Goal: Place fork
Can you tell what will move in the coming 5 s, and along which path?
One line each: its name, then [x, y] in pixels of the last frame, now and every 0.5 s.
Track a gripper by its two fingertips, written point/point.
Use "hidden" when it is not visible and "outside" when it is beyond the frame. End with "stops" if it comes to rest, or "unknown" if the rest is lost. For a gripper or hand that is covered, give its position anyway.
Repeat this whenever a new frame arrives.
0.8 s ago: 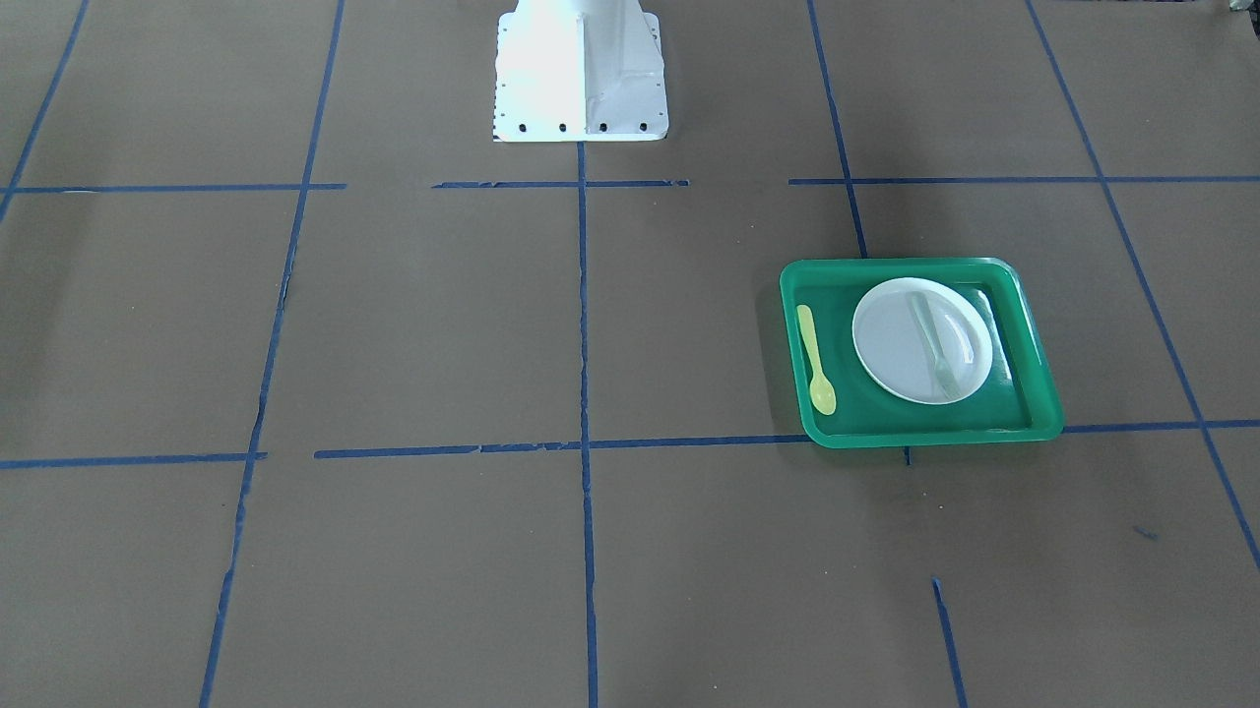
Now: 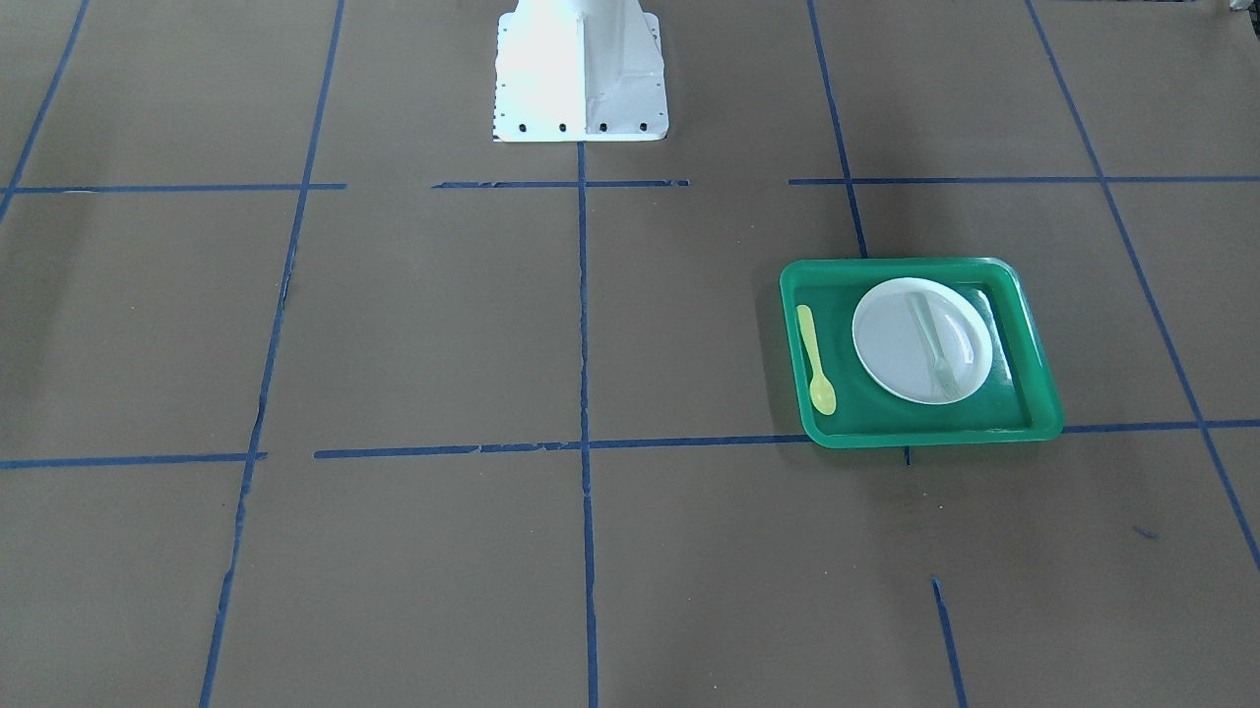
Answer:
robot's left gripper: outside outside/[1238, 238] [1145, 297]/[1076, 284] [1037, 318]/[974, 313] [986, 326]/[925, 324] [967, 327]/[907, 325] [955, 328]/[904, 327] [946, 329]/[909, 329] [945, 329]/[910, 329] [930, 329]/[917, 328] [934, 329]/[921, 328]

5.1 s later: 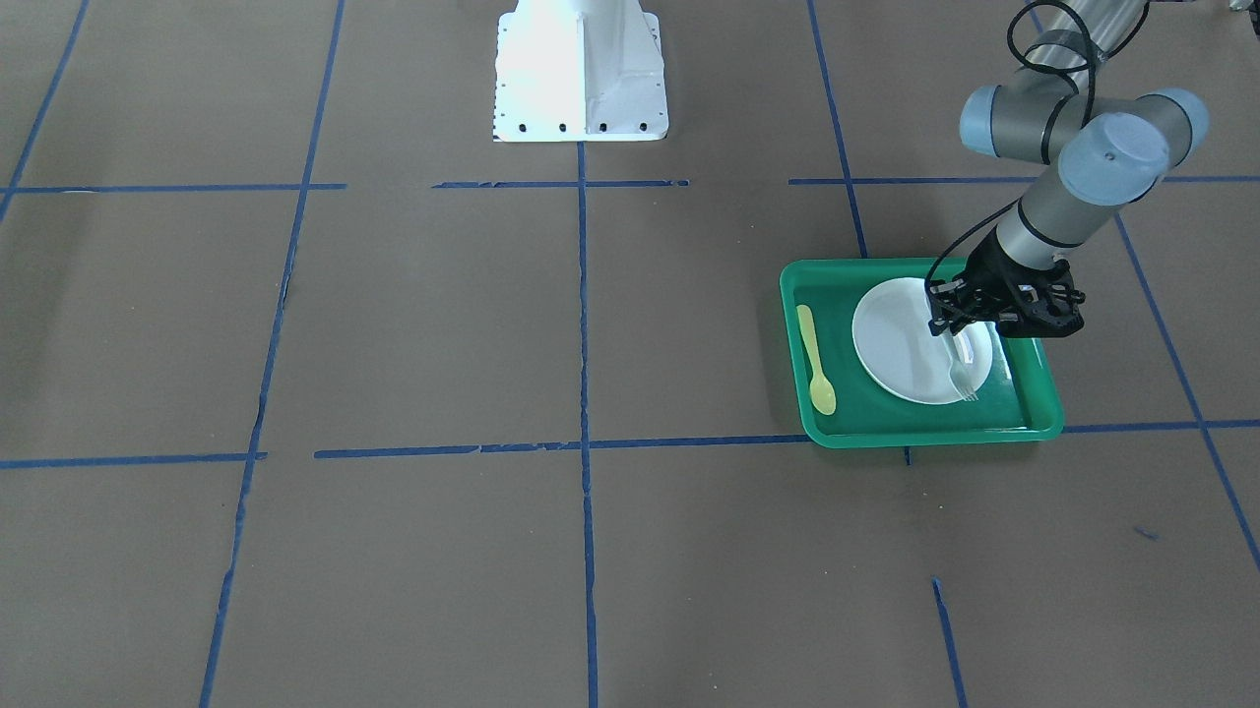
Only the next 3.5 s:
pale plastic fork: [957, 356] [990, 354] [1021, 352] [1007, 354] stops
robot's left gripper: [946, 331]/[933, 331] [1005, 331]/[991, 330] [1014, 329]/[1000, 329] [1028, 327]/[989, 325] [1091, 318]/[1029, 317] [1241, 288]/[1171, 282] outside outside

